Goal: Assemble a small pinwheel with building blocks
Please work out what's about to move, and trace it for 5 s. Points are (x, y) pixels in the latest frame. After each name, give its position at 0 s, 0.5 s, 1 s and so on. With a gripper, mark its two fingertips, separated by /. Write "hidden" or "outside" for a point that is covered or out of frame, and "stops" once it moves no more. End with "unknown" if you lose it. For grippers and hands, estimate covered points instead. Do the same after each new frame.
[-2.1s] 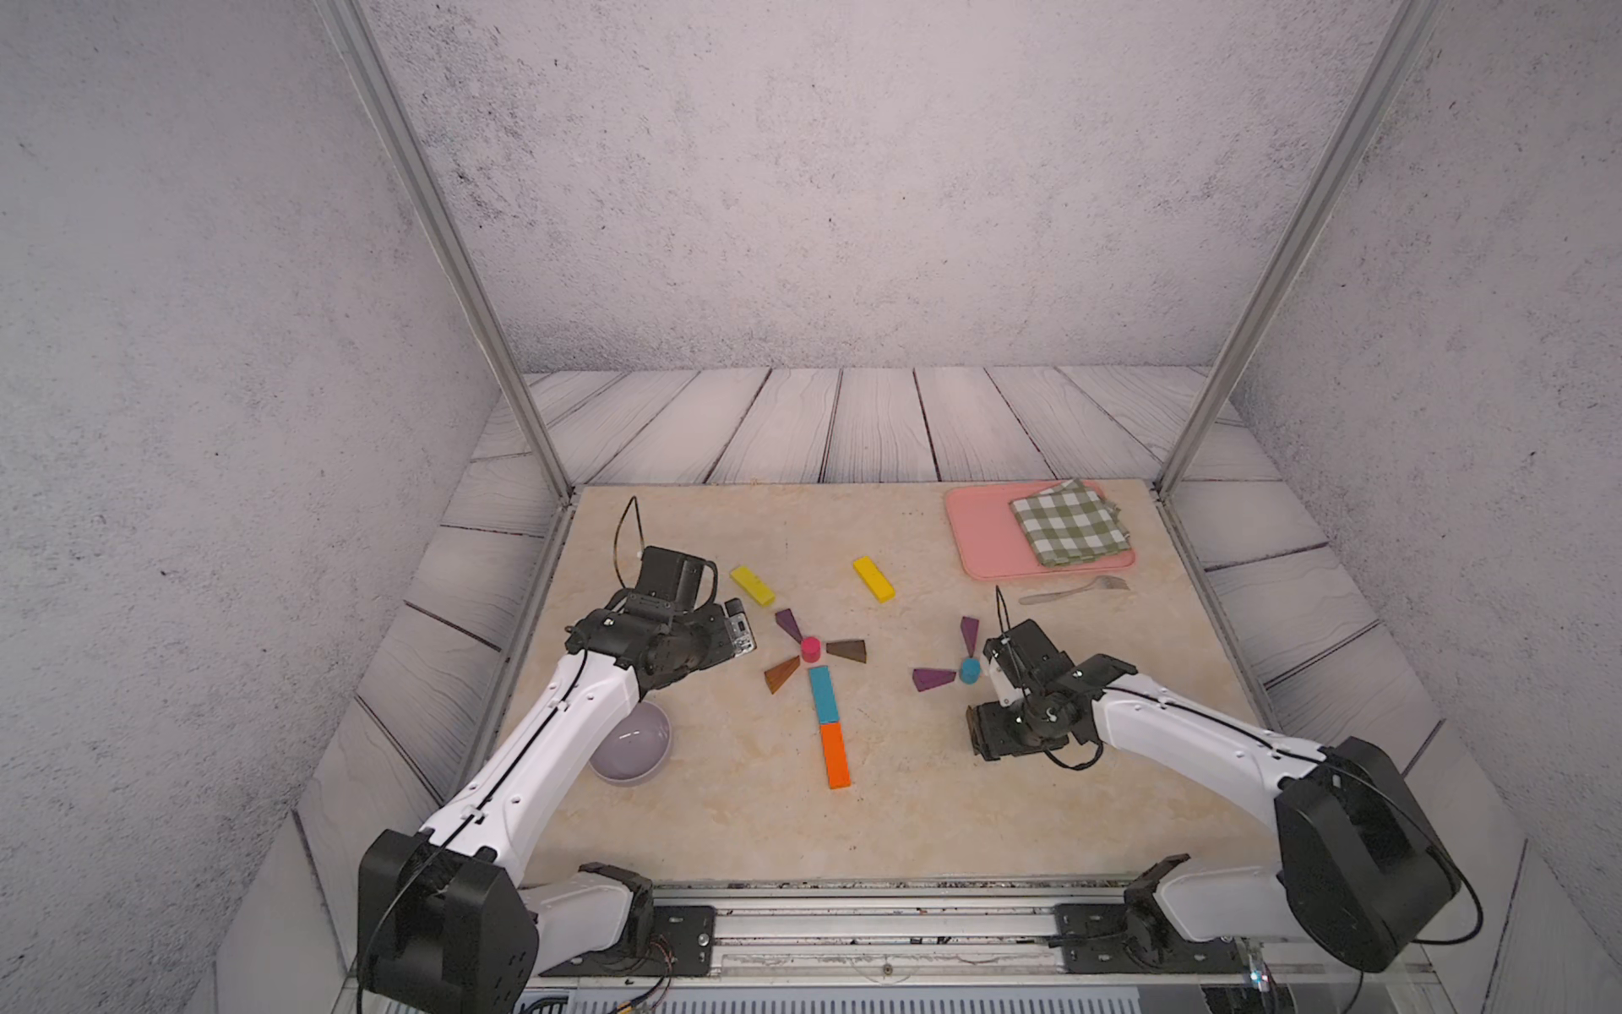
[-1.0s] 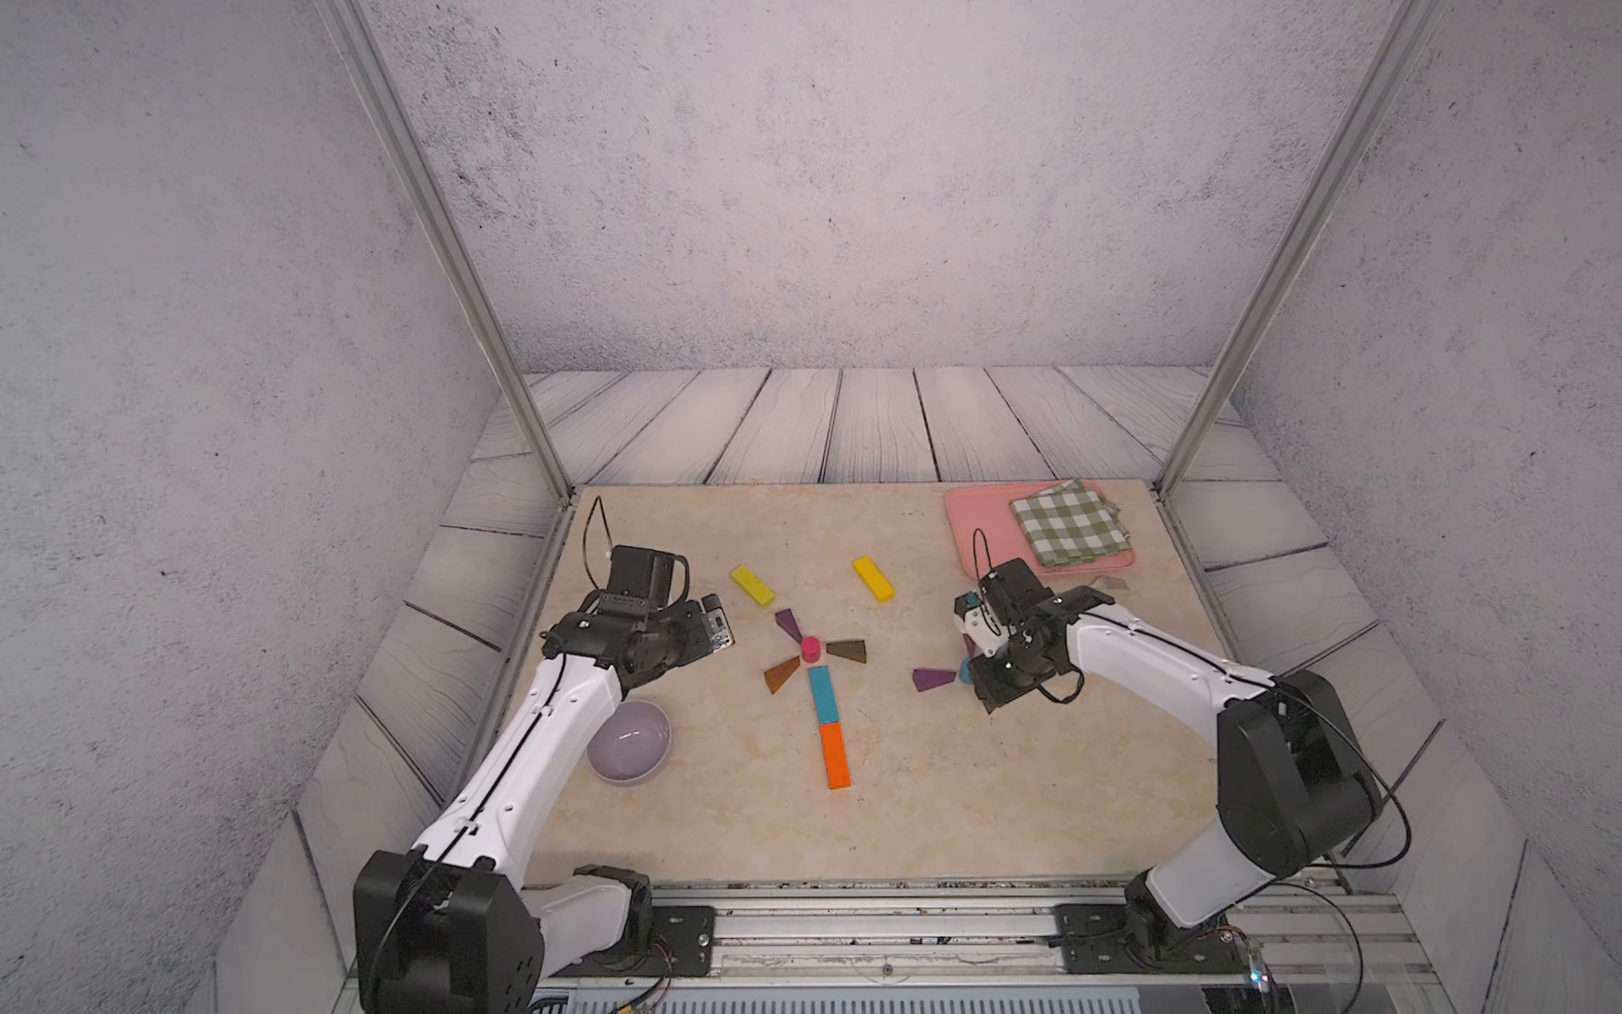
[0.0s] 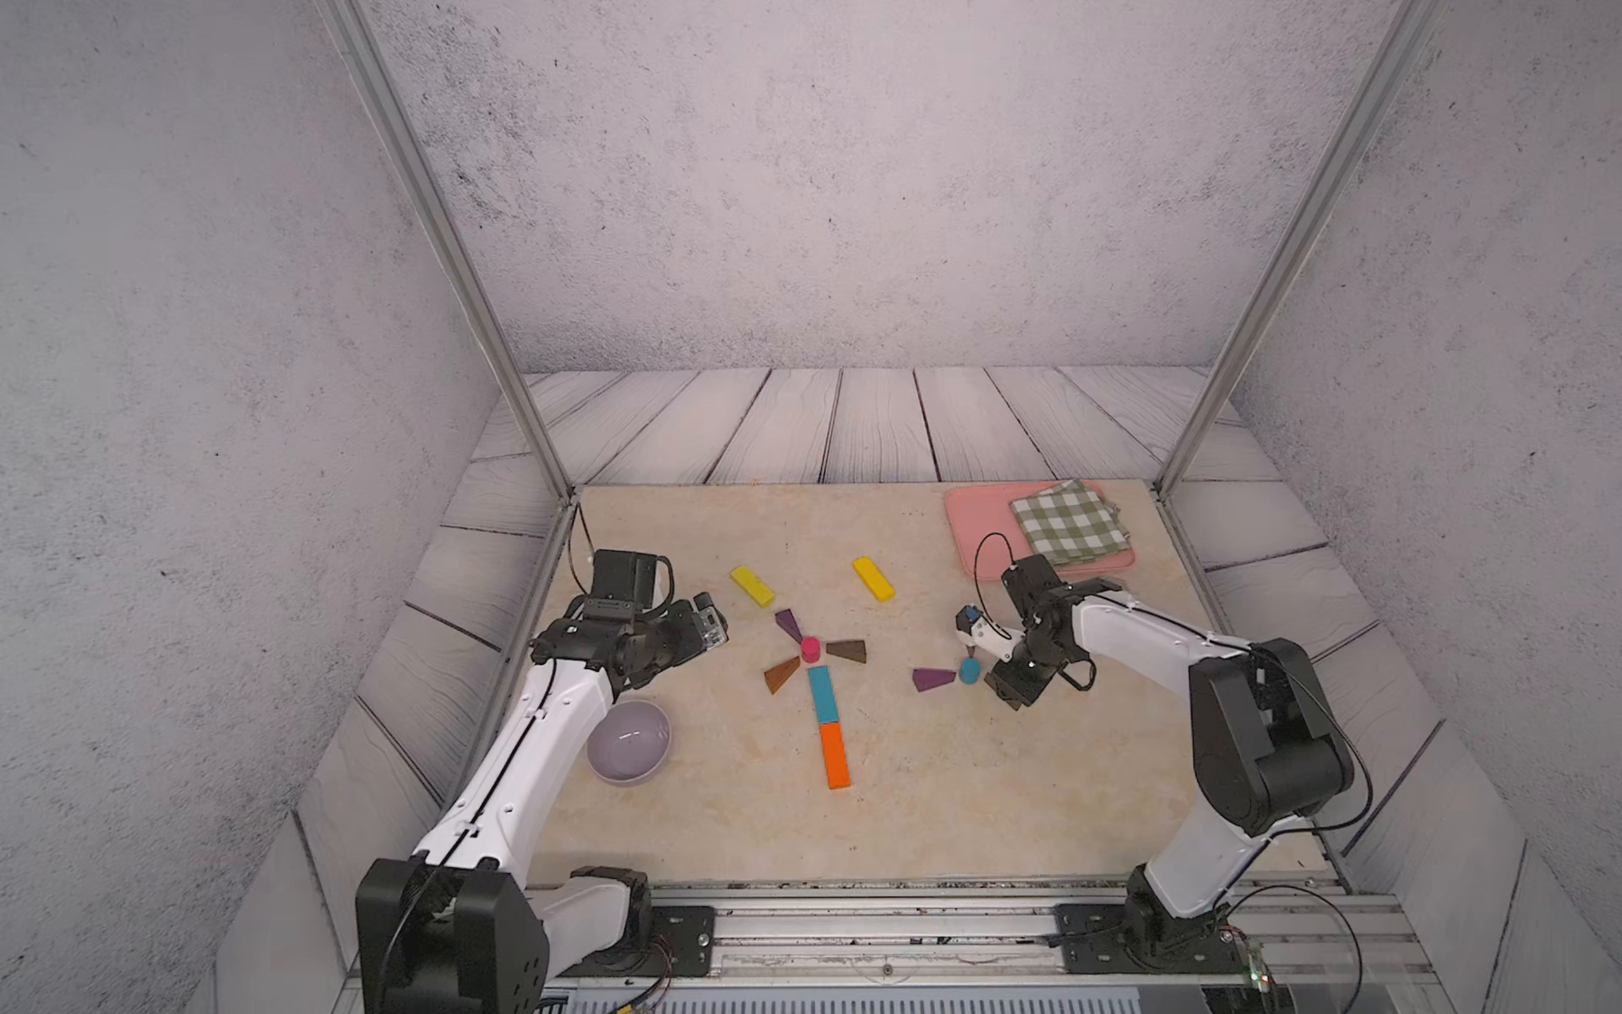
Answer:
lemon yellow rectangular block: (753, 586) (753, 586) (753, 586) (753, 586) (753, 586) (752, 587) (745, 598) hidden (933, 740) (953, 744) (968, 744)
robot's left gripper: (667, 653)/(724, 623) (667, 654)/(723, 623) (658, 665)/(717, 634) (702, 611)/(759, 588) (731, 602)/(775, 578) (746, 600)/(769, 586) (734, 603)/(752, 596) (819, 621)/(844, 621) (919, 737)/(944, 740) (943, 753)/(967, 757) (960, 751)/(983, 754)
robot's right gripper: (1001, 696)/(1009, 686) (999, 698)/(1007, 688) (991, 694)/(1013, 669) (1027, 601)/(1096, 578) (1021, 625)/(1089, 606) (1019, 624)/(1086, 606) (1021, 622)/(1090, 607) (1061, 610)/(1137, 609) (1105, 591)/(1182, 606) stops

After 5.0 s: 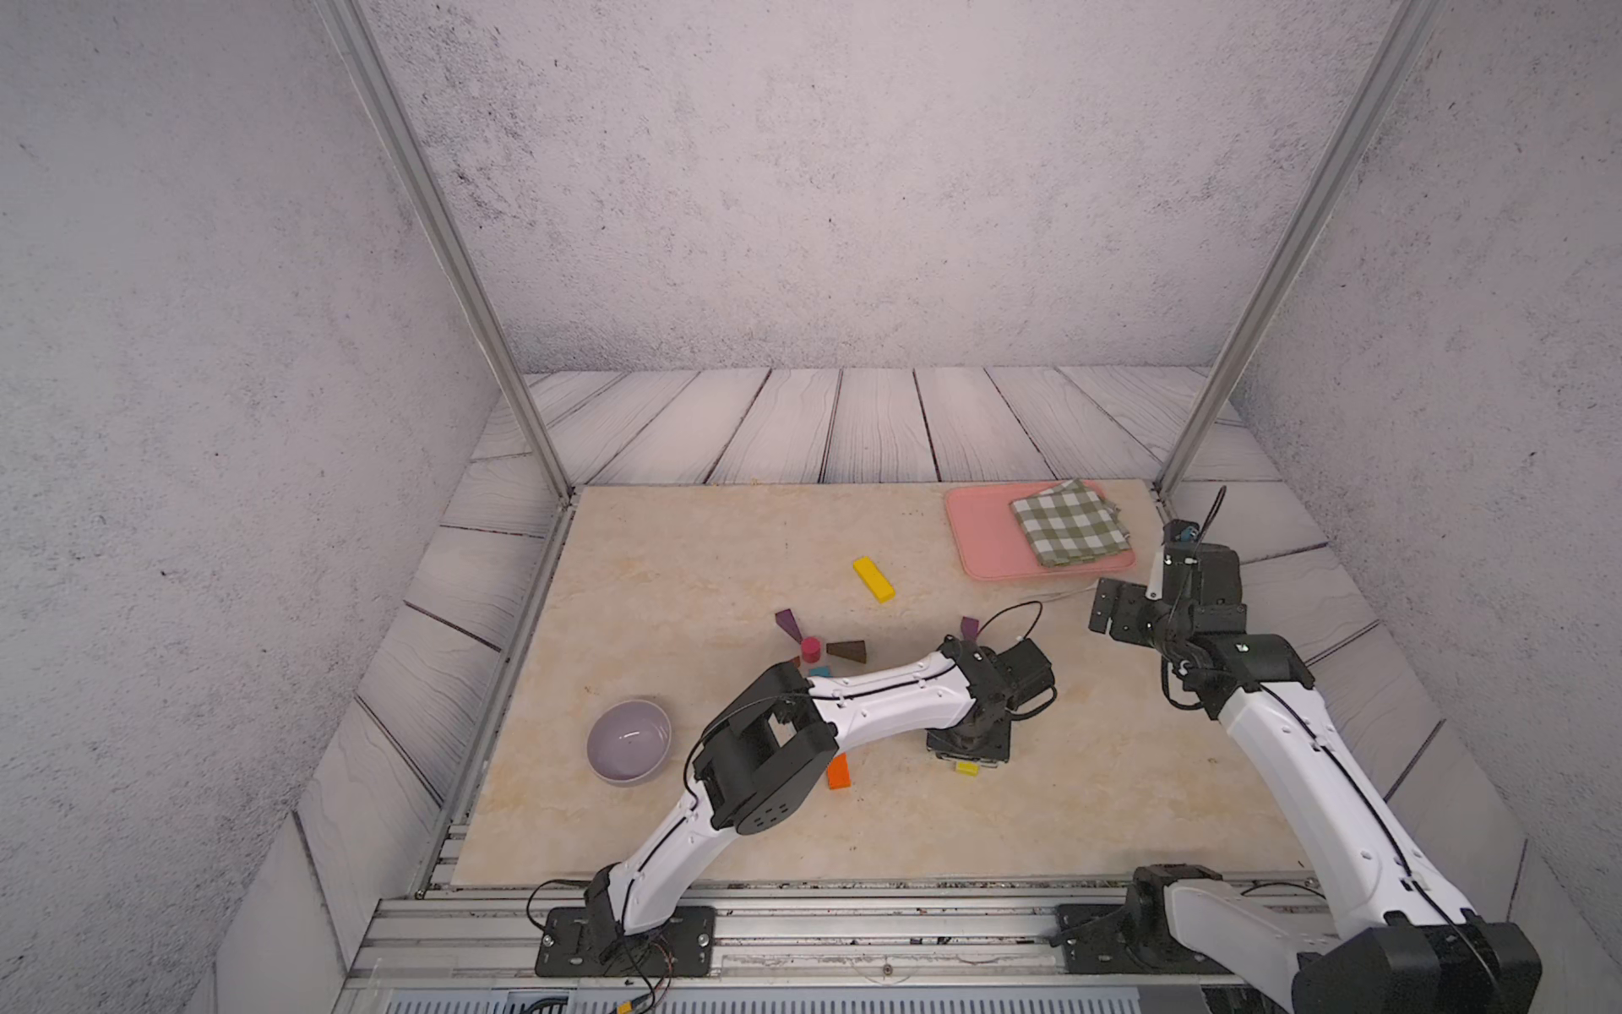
golden yellow rectangular block: (872, 578) (872, 578) (872, 578) (872, 578) hidden (872, 578) (872, 578) (872, 578) (858, 585) (844, 592) (840, 588)
robot's left gripper: (958, 752)/(981, 755) (954, 745)/(976, 748) (952, 737)/(975, 739) (955, 740)/(984, 743) (919, 691)/(987, 704) (830, 603)/(888, 593) (852, 599)/(887, 587) (867, 589)/(895, 575) (856, 598)/(876, 590) (827, 602)/(860, 594) (835, 598)/(853, 593)

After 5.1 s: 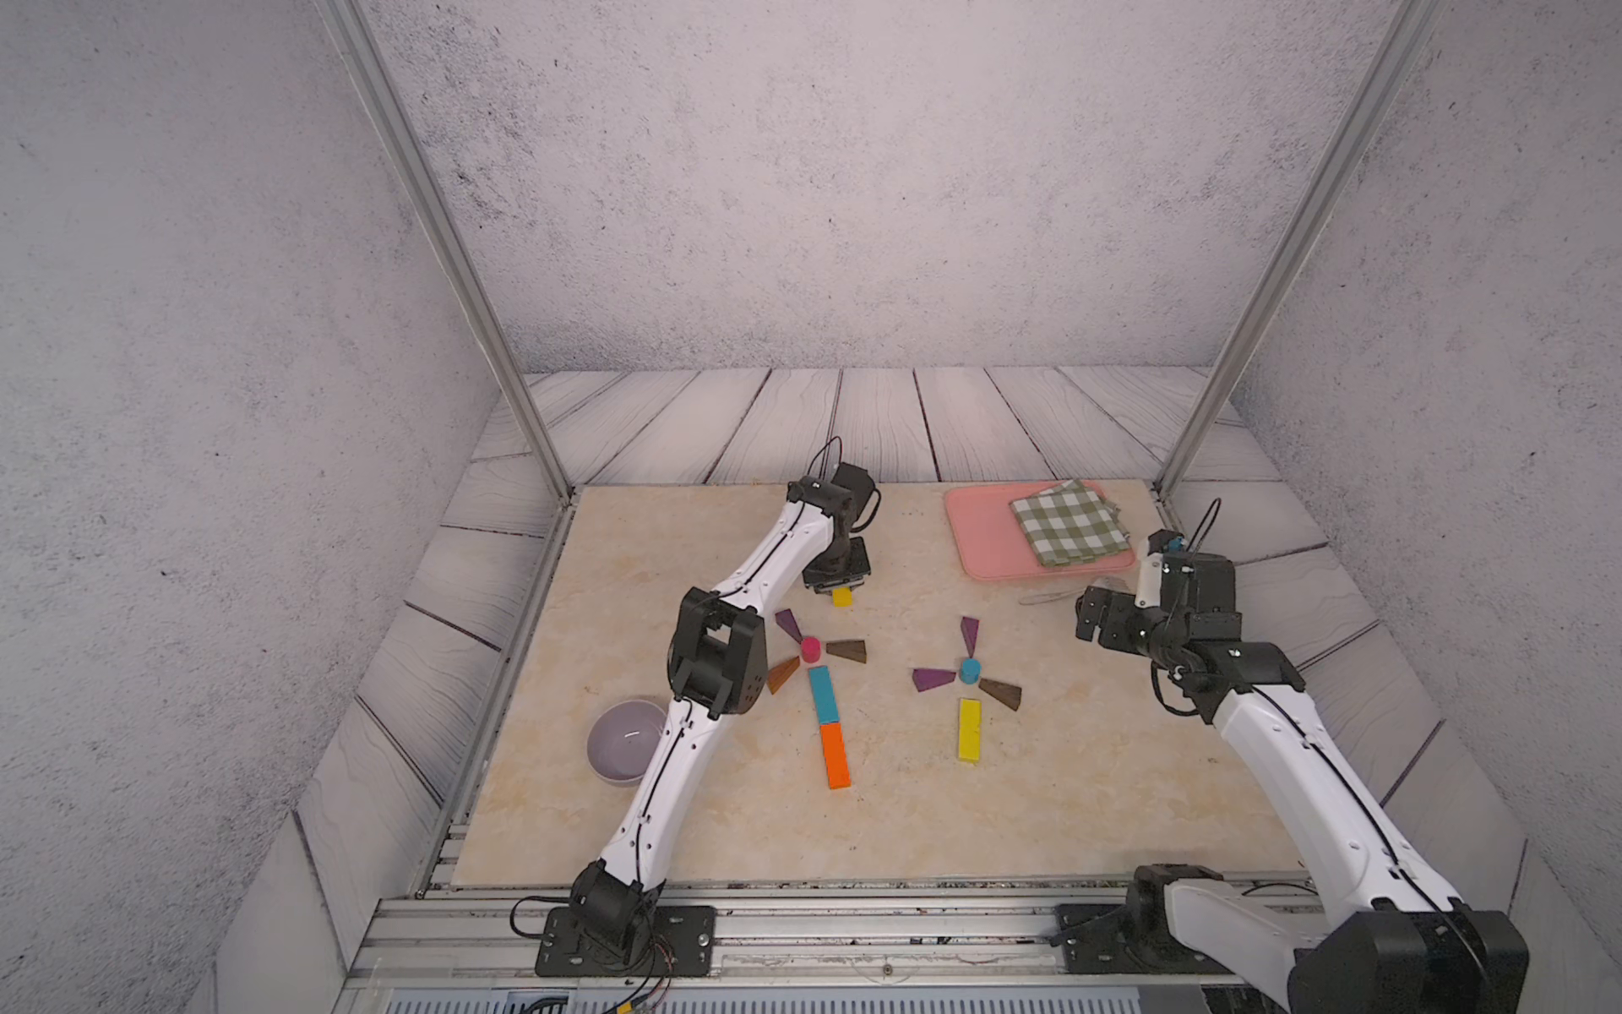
golden yellow rectangular block: (839, 586) (890, 697) (943, 793) (961, 804) stops
robot's left gripper: (834, 590)/(852, 586) (881, 695)/(907, 697) (933, 799)/(957, 804) (951, 809)/(975, 814) (955, 814)/(979, 819) (954, 809)/(978, 813) (957, 806)/(981, 809) (957, 806)/(980, 809) (957, 806)/(980, 808) (952, 805)/(985, 808) (913, 790)/(981, 803)

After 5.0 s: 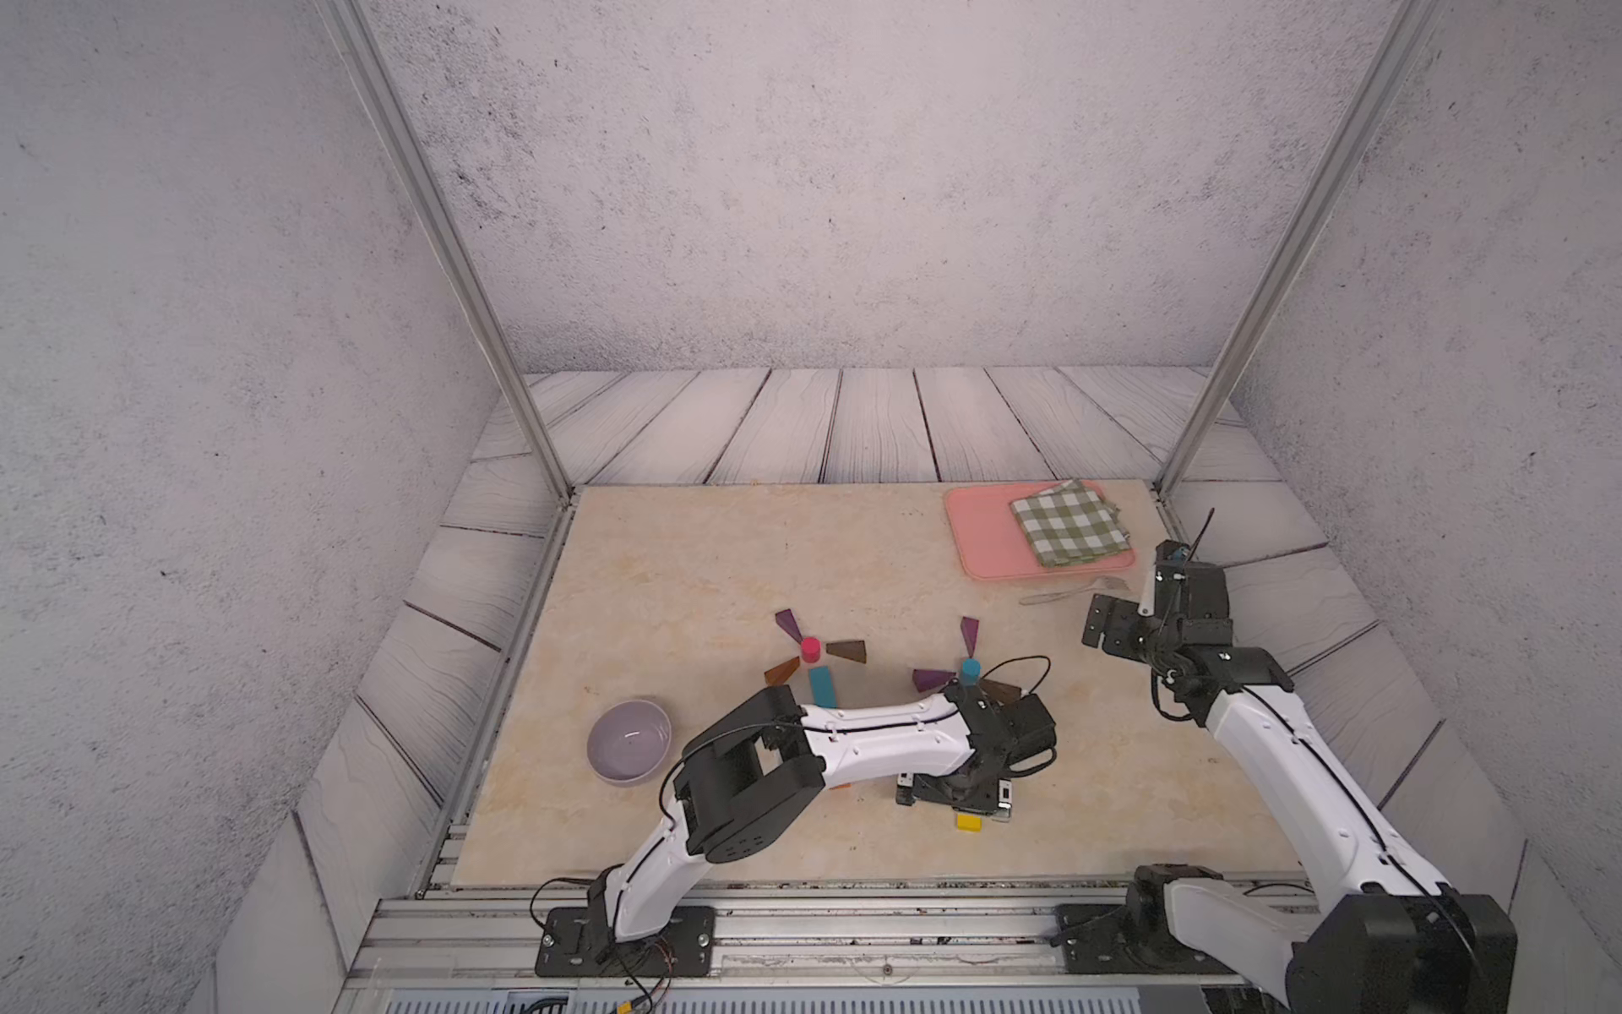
robot's left gripper: (916, 794)/(984, 806) (711, 606)/(784, 591) (604, 643)/(669, 609) (600, 655)/(659, 616) (599, 654)/(658, 614) (599, 654)/(657, 614) (598, 654)/(657, 614) (557, 655)/(620, 617) (569, 675)/(633, 655) (582, 630)/(644, 616) (602, 628)/(661, 617)
robot's right gripper: (1093, 612)/(1165, 630) (1091, 617)/(1162, 633) (1007, 662)/(1072, 673) (950, 768)/(1001, 771) (933, 769)/(984, 775) (929, 768)/(982, 774) (931, 769)/(988, 774) (1052, 644)/(1132, 650) (1100, 647)/(1171, 662) (1078, 626)/(1144, 638) (1072, 610)/(1137, 620)

